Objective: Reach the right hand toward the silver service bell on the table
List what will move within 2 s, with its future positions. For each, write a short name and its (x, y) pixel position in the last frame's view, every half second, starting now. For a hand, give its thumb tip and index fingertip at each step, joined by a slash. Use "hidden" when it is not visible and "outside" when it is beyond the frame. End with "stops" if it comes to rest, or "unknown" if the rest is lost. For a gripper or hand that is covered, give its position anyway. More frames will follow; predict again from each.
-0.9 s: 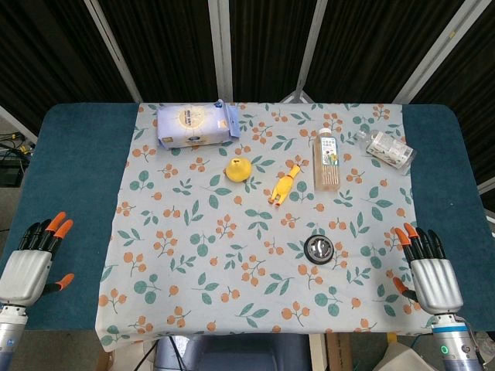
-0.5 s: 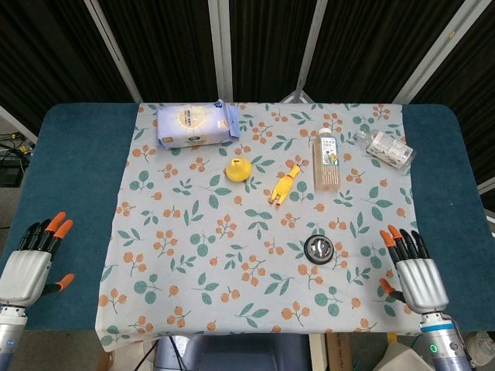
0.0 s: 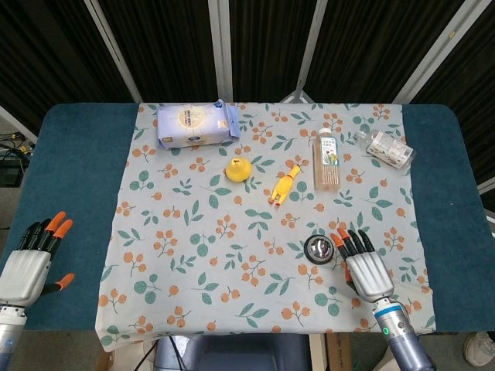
right robot hand: (345, 264)/(333, 235) (334, 269)/(319, 240) (336, 272)/(320, 241) (334, 272)/(318, 242) (377, 262)/(375, 218)

